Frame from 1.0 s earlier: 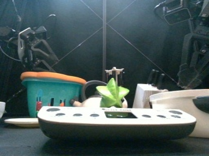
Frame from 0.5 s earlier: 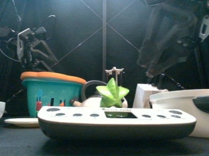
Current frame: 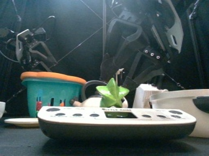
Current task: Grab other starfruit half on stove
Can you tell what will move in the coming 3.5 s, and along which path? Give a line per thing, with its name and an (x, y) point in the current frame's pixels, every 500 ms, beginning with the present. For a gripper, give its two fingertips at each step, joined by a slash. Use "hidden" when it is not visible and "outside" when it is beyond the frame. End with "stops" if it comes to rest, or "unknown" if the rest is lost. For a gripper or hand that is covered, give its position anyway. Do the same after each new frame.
green starfruit half: (112, 94) (119, 95) (120, 95) (116, 91) (114, 91) (116, 96) stops
right gripper: (103, 81)/(122, 90) (104, 96)/(127, 103) (105, 95)/(121, 97) (102, 88)/(115, 87) (101, 83)/(117, 85) (101, 82)/(125, 90) (104, 90)/(125, 97) (106, 99)/(126, 103)

